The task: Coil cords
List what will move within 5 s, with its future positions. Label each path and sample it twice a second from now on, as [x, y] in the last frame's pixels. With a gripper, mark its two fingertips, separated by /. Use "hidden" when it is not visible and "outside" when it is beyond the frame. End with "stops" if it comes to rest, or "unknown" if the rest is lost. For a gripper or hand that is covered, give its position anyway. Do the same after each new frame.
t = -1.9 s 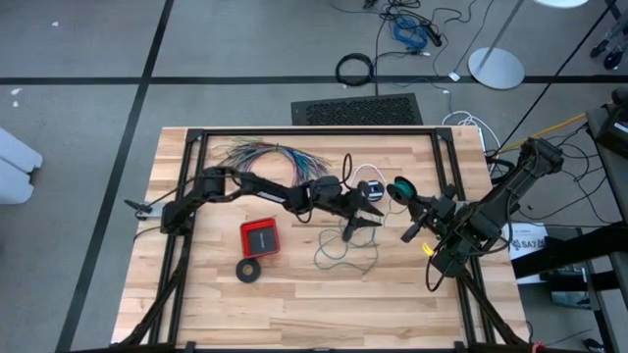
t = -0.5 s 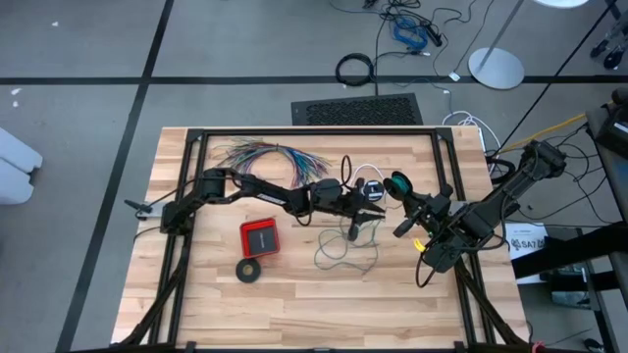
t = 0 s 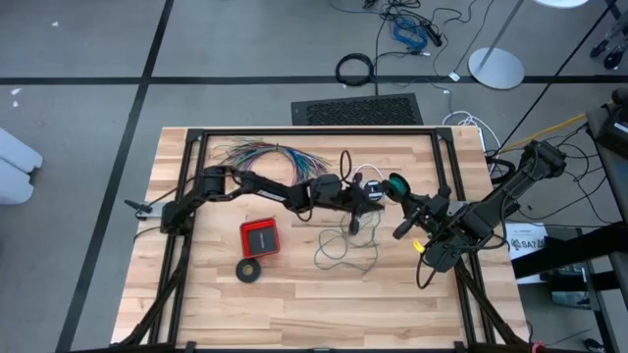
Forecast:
green wire spool: [396, 186] [382, 204] [383, 203] [381, 199] [378, 197] [375, 196] [377, 181] [375, 175] stops
robot's left gripper: [384, 209]/[384, 209] [374, 181]/[374, 181] [365, 173]/[365, 173] [364, 175]/[364, 175] [359, 168]/[359, 168] [359, 166]/[359, 166] [364, 179]/[364, 179] [374, 192]/[374, 192] [379, 189]/[379, 189] [379, 188]/[379, 189] [378, 187]/[378, 195]
robot's right gripper: [397, 188]/[397, 188] [387, 204]/[387, 204] [390, 203]/[390, 203] [391, 197]/[391, 197] [388, 195]/[388, 195] [386, 195]/[386, 195] [390, 176]/[390, 176] [387, 167]/[387, 167] [382, 168]/[382, 168] stops

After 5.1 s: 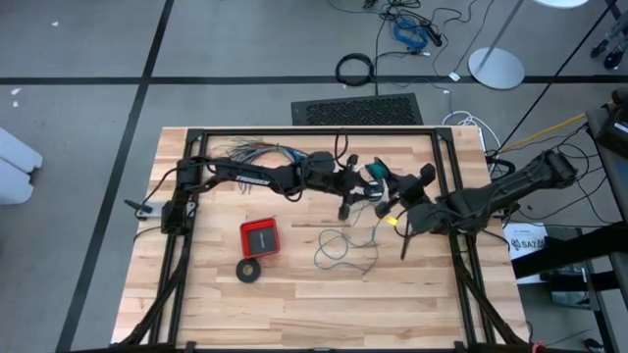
green wire spool: [377, 171] [384, 177] [387, 182] [386, 183] [385, 183] [385, 183] [379, 192] [379, 198] [384, 195] stops
robot's left gripper: [378, 189]/[377, 197] [373, 199]/[370, 206] [370, 205]/[366, 212] [365, 210]/[360, 216] [371, 217]/[366, 223] [373, 216]/[371, 220] [373, 206]/[373, 206] [370, 187]/[370, 187] [371, 183]/[370, 183] [373, 193]/[373, 193] [368, 186]/[368, 186]
robot's right gripper: [383, 170]/[383, 170] [386, 176]/[386, 176] [388, 181]/[388, 181] [388, 181]/[388, 181] [388, 181]/[388, 181] [386, 183]/[386, 183] [381, 190]/[381, 190] [382, 198]/[382, 198] [392, 195]/[392, 195] stops

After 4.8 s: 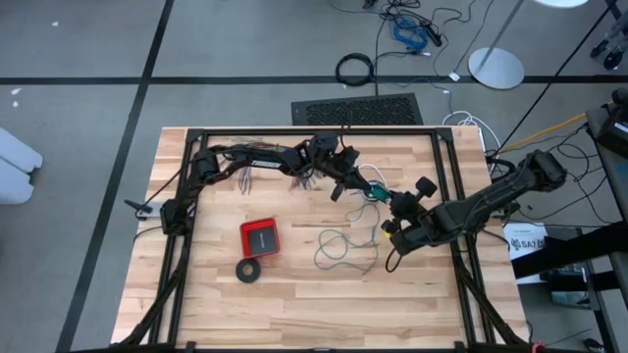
green wire spool: [380, 193] [382, 193] [381, 190] [375, 183] [372, 182] [380, 175] [385, 173] [387, 175] [389, 177] stops
robot's left gripper: [371, 189]/[371, 189] [366, 184]/[366, 185] [366, 189]/[366, 189] [371, 194]/[371, 194] [376, 195]/[376, 197] [383, 191]/[383, 192] [387, 188]/[387, 190] [389, 193]/[389, 195] [389, 198]/[389, 200] stops
robot's right gripper: [390, 191]/[390, 191] [394, 189]/[394, 189] [393, 184]/[393, 184] [386, 179]/[386, 179] [382, 177]/[382, 177] [386, 170]/[386, 170] [390, 168]/[390, 168] [390, 171]/[390, 171] stops

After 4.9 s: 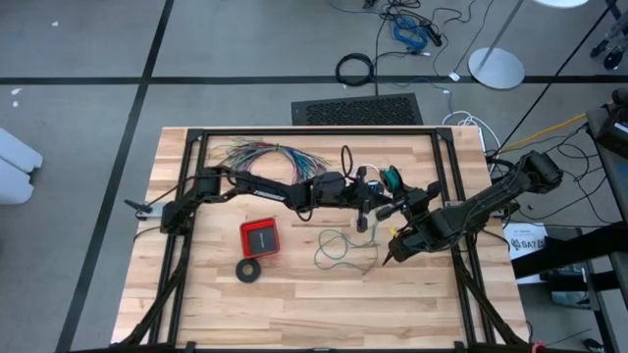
green wire spool: [391, 179] [390, 180] [390, 180] [390, 181] [392, 183] [404, 179] stops
robot's left gripper: [392, 201]/[392, 203] [393, 199]/[393, 200] [393, 197]/[393, 199] [392, 198]/[393, 200] [390, 207]/[390, 209] [389, 206]/[388, 208] [387, 212]/[387, 213] [388, 210]/[385, 218] [392, 210]/[389, 221] [396, 213]/[394, 223] [395, 221]/[395, 222]
robot's right gripper: [392, 176]/[392, 176] [392, 176]/[392, 176] [392, 176]/[392, 176] [391, 176]/[391, 176] [391, 179]/[391, 179] [401, 178]/[401, 178] stops

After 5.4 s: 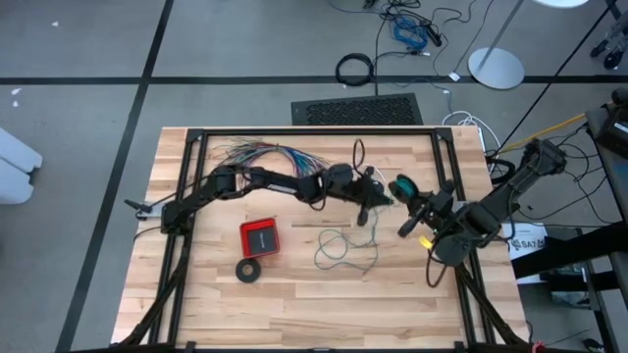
green wire spool: [403, 188] [395, 204] [402, 203] [401, 203] [400, 203] [396, 199] [387, 189] [379, 179] [375, 172] [378, 169] [374, 172]
robot's left gripper: [394, 206]/[394, 206] [387, 192]/[387, 192] [377, 179]/[377, 179] [371, 173]/[371, 173] [372, 178]/[372, 178] [372, 187]/[372, 187] [372, 209]/[372, 209] [375, 213]/[375, 213] [375, 208]/[375, 208] [375, 201]/[375, 201] [375, 200]/[375, 200]
robot's right gripper: [401, 184]/[401, 184] [394, 202]/[394, 202] [402, 200]/[402, 200] [407, 206]/[407, 206] [411, 202]/[411, 202] [408, 193]/[408, 193] [399, 175]/[399, 175] [383, 169]/[383, 169] [383, 169]/[383, 169] [383, 166]/[383, 166] [376, 170]/[376, 170]

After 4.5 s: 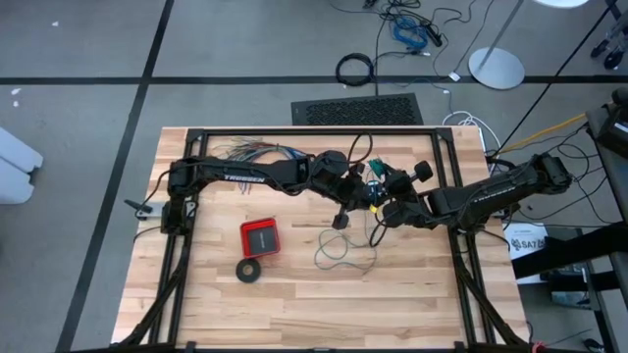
green wire spool: [378, 169] [374, 172] [371, 176] [367, 179] [365, 180] [364, 180] [361, 180] [355, 180] [353, 178] [354, 179] [359, 181]
robot's left gripper: [375, 201]/[375, 201] [375, 200]/[375, 200] [368, 200]/[368, 200] [361, 188]/[361, 188] [364, 193]/[364, 193] [361, 189]/[361, 189] [366, 193]/[366, 194] [363, 195]/[363, 195] [361, 191]/[361, 191] [354, 182]/[354, 182] [353, 172]/[353, 174]
robot's right gripper: [383, 166]/[383, 166] [376, 170]/[376, 170] [371, 176]/[371, 176] [368, 178]/[368, 178] [368, 177]/[368, 177] [366, 177]/[366, 177] [361, 178]/[361, 178] [354, 177]/[354, 177] [354, 176]/[354, 176] [357, 173]/[357, 173] [364, 170]/[364, 170]

